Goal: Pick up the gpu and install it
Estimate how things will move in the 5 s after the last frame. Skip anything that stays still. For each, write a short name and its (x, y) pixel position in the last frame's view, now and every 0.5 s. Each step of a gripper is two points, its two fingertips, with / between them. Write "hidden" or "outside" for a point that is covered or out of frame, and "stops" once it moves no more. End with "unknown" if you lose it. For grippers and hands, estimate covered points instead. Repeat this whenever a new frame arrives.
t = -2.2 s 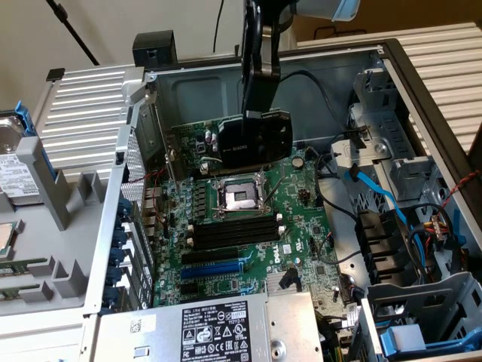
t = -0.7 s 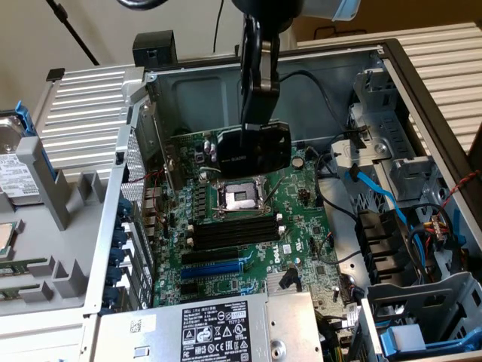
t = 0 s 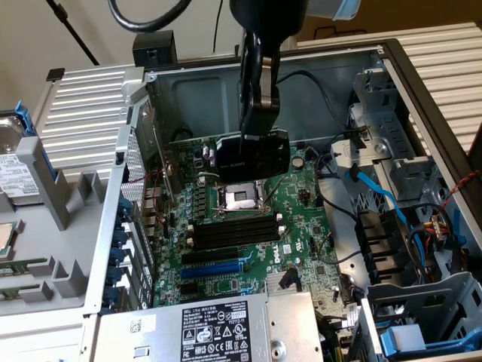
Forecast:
Quadro graphics card: (222, 161) (222, 170) (218, 178) (212, 186) (213, 191) (213, 196) (213, 201) (213, 201) (213, 202) (213, 209) (213, 216)
black robot gripper: (252, 152)/(251, 145) (252, 162)/(251, 155) (249, 171)/(248, 164) (243, 179)/(242, 173) (244, 185)/(243, 178) (244, 190)/(243, 183) (245, 195)/(244, 189) (245, 196)/(244, 190) (245, 198)/(244, 191) (245, 206)/(244, 199) (245, 213)/(244, 207)

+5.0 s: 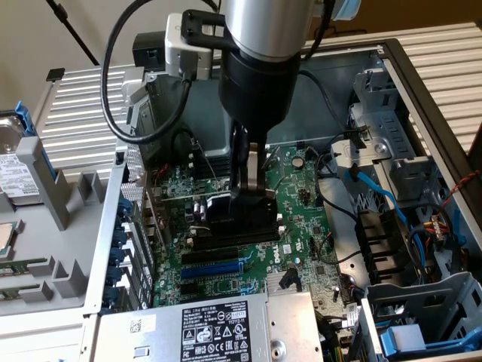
Quadro graphics card: (213, 216) (207, 220) (204, 224) (204, 229) (204, 230) stops
black robot gripper: (245, 213)/(244, 207) (239, 219)/(238, 212) (235, 224)/(234, 217) (236, 228)/(235, 222) (236, 230)/(235, 223) stops

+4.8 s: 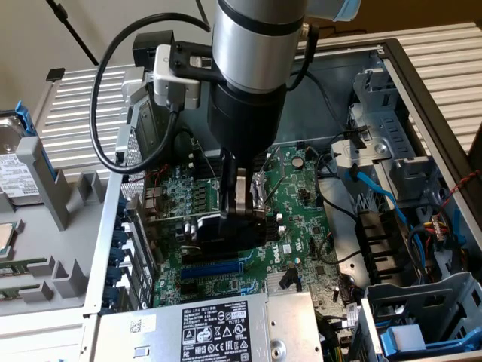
black robot gripper: (235, 234)/(234, 227) (235, 231)/(234, 224) (234, 231)/(233, 224) (233, 232)/(232, 225) (232, 232)/(231, 225) (231, 232)/(230, 225) (230, 232)/(229, 225) (229, 233)/(228, 226) (227, 234)/(227, 227) stops

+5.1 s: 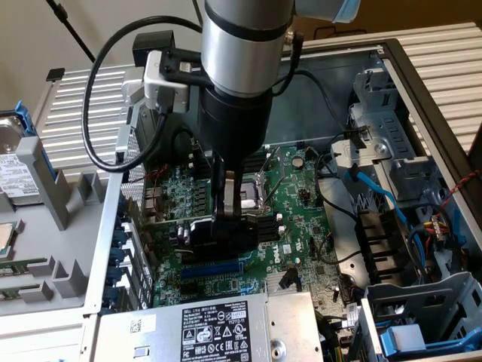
Quadro graphics card: (196, 238) (195, 238) (195, 238) (194, 238) (194, 240) (198, 241) (201, 240) (203, 240) (205, 239) stops
black robot gripper: (225, 237)/(224, 230) (224, 237)/(223, 230) (223, 236)/(222, 229) (223, 237)/(222, 230) (222, 240)/(221, 233) (225, 241)/(225, 234) (229, 241)/(228, 234) (230, 241)/(230, 234) (233, 241)/(233, 234) stops

